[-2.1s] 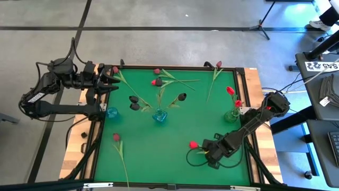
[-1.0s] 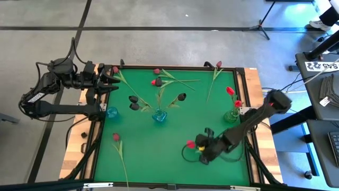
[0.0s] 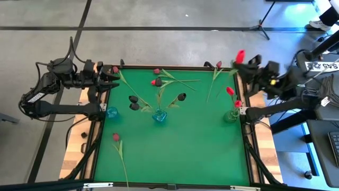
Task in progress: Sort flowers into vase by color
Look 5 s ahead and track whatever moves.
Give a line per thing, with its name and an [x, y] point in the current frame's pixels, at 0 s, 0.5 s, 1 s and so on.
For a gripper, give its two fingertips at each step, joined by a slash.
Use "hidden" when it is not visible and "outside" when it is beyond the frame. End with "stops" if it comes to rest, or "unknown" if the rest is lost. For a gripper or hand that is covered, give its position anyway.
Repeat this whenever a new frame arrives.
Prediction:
red tulip: [231, 73] [249, 67] [252, 73] [243, 88] [240, 94] [238, 99] [237, 103] stops
robot's left gripper: [120, 79]/[119, 85] [120, 73]/[120, 79] [121, 72]/[121, 77] [130, 70]/[131, 75] [130, 62]/[130, 67] [133, 61]/[133, 66] [142, 63]/[143, 68] [135, 64]/[139, 68] [137, 75]/[141, 79] [143, 77]/[146, 80] [148, 76]/[150, 80]
robot's right gripper: [235, 64]/[235, 64] [271, 46]/[271, 46] [250, 69]/[250, 69] [243, 79]/[243, 79] [238, 90]/[238, 89] [243, 91]/[243, 87] [239, 101]/[241, 93] [245, 98]/[248, 91] [248, 88]/[250, 83] [244, 86]/[246, 82] [236, 87]/[240, 83]

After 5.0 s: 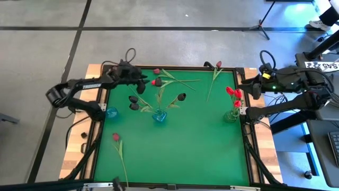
red tulip: [171, 82] [171, 82] [171, 82] [168, 79] [162, 63] [155, 45] [168, 67] [181, 89] [184, 96] [185, 99] [185, 102]
robot's left gripper: [148, 76]/[150, 80] [158, 75]/[159, 79] [161, 78]/[162, 81] [156, 82]/[156, 83] [150, 77]/[150, 77] [142, 50]/[142, 50] [149, 51]/[149, 52] [167, 75]/[167, 75] [176, 86]/[176, 86] [176, 87]/[176, 87] [176, 89]/[176, 89]
robot's right gripper: [236, 87]/[240, 83] [231, 87]/[235, 84] [229, 87]/[233, 84] [229, 86]/[233, 84] [229, 87]/[233, 83] [230, 75]/[233, 68] [235, 63]/[236, 58] [230, 73]/[228, 75] [199, 94]/[199, 98] [184, 100]/[185, 104] [183, 99]/[184, 101]

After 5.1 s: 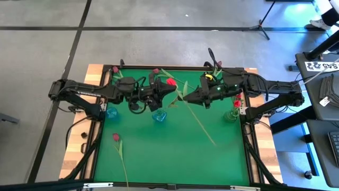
red tulip: [185, 102] [187, 93] [189, 84] [206, 73] [245, 60] [263, 60] [250, 77] [246, 83] [240, 88] [241, 93] [238, 99]
robot's left gripper: [176, 89]/[176, 89] [176, 89]/[176, 89] [175, 86]/[176, 91] [155, 56]/[159, 64] [153, 51]/[156, 57] [152, 49]/[154, 52] [151, 49]/[153, 51] [148, 47]/[151, 48] [151, 52]/[154, 54] stops
robot's right gripper: [183, 99]/[184, 100] [179, 103]/[180, 105] [178, 99]/[178, 99] [197, 58]/[197, 58] [260, 40]/[260, 40] [252, 62]/[252, 62] [244, 78]/[244, 78] [239, 85]/[239, 84] [235, 91]/[235, 91] [238, 94]/[238, 93] [237, 100]/[237, 97]

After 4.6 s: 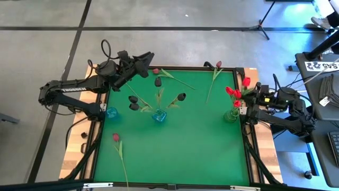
red tulip: [241, 94] [237, 100] stops
dark pink tulip: [127, 84] [127, 84] [127, 84] [127, 84] [127, 84] [127, 84] [127, 84] [126, 83] [121, 77] [116, 70] [111, 73]
robot's left gripper: [151, 52]/[153, 53] [151, 52]/[153, 53] [151, 54]/[154, 56] [132, 58]/[137, 56] [118, 72]/[123, 70] [116, 75]/[120, 71] [118, 79]/[122, 75] [121, 77]/[121, 77] [128, 72]/[128, 72] [123, 65]/[124, 65] [114, 71]/[114, 71]
robot's right gripper: [237, 96]/[238, 94] [237, 102]/[237, 97] [249, 100]/[250, 95] [274, 86]/[275, 82] [271, 83]/[272, 79] [271, 82]/[272, 79] [272, 80]/[273, 78] [272, 80]/[273, 78] [273, 80]/[273, 78] [266, 72]/[266, 67] [255, 54]/[256, 49]

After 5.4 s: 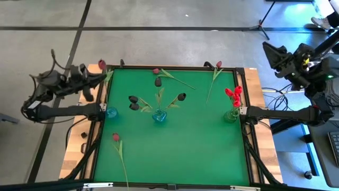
dark pink tulip: [106, 79] [105, 91] [107, 90] [109, 92] [111, 94] [112, 97] stops
robot's left gripper: [107, 75]/[107, 75] [99, 87]/[99, 87] [107, 86]/[107, 86] [109, 89]/[109, 89] [107, 93]/[107, 95] [95, 97]/[94, 100] [88, 100]/[84, 102] [90, 98]/[86, 100] [103, 91]/[100, 93] [106, 96]/[101, 98] [88, 111]/[82, 112]
robot's right gripper: [262, 46]/[261, 43] [245, 44]/[245, 43] [241, 47]/[240, 46] [237, 50]/[237, 50] [237, 50]/[236, 50] [234, 53]/[235, 53] [233, 55]/[233, 53] [233, 56]/[233, 55] [233, 56]/[234, 55] [232, 57]/[234, 55] [232, 59]/[233, 57]

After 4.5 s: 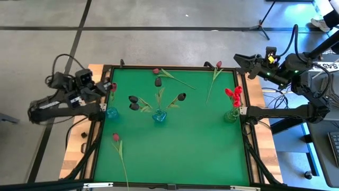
robot's left gripper: [106, 96]/[101, 98] [88, 111]/[82, 112] [72, 125]/[65, 126] [79, 147]/[72, 148] [100, 152]/[96, 152] [105, 153]/[102, 153] [110, 157]/[111, 157] [108, 143]/[111, 144] [108, 140]/[111, 141] [109, 139]/[115, 140] [113, 143]/[121, 143]
robot's right gripper: [232, 57]/[234, 55] [232, 59]/[233, 57] [232, 60]/[233, 58] [231, 60]/[233, 59] [230, 67]/[231, 65] [236, 76]/[236, 73] [247, 72]/[248, 70] stops

